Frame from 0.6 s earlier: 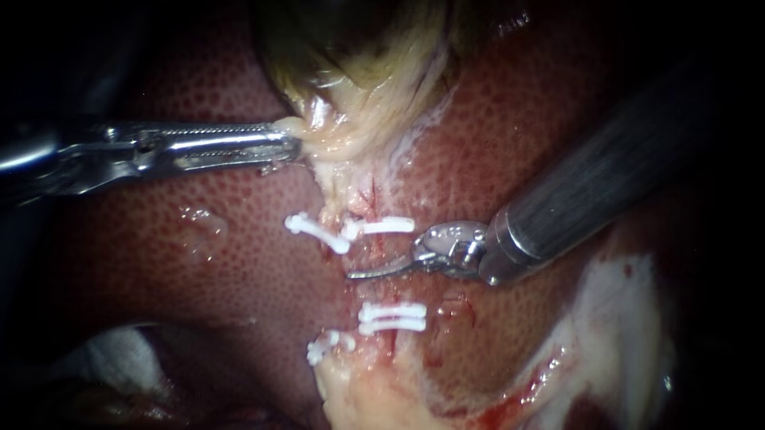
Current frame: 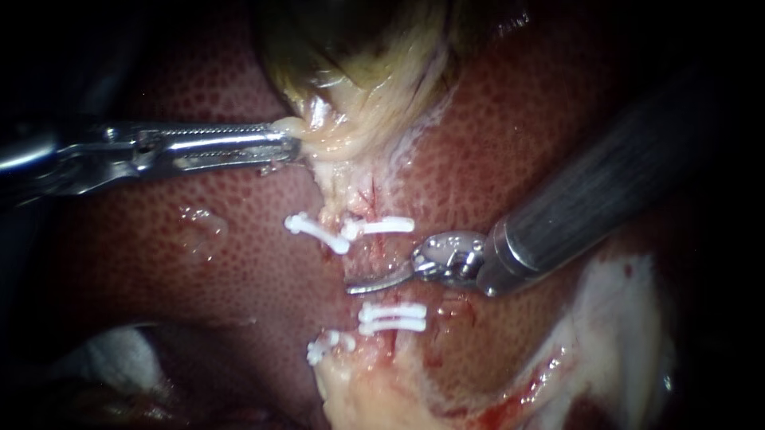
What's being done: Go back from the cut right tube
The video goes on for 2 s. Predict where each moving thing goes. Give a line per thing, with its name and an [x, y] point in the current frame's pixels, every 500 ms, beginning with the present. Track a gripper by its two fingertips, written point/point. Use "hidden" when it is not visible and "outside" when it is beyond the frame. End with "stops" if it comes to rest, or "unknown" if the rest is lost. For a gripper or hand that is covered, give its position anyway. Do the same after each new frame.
white surgical clip: [317, 233] [317, 233] [317, 233] [325, 233] [334, 234]
white surgical clip: [380, 226] [380, 226] [380, 226] [388, 228] [395, 230]
left grasping forceps: [298, 140]/[298, 153] [296, 140]/[296, 153] [295, 140]/[295, 153] [319, 148]/[319, 161] [343, 157]/[343, 169]
right surgical scissors: [348, 284]/[347, 291] [350, 272]/[356, 311] [436, 250]/[448, 300] [450, 235]/[461, 288] [463, 221]/[473, 276]

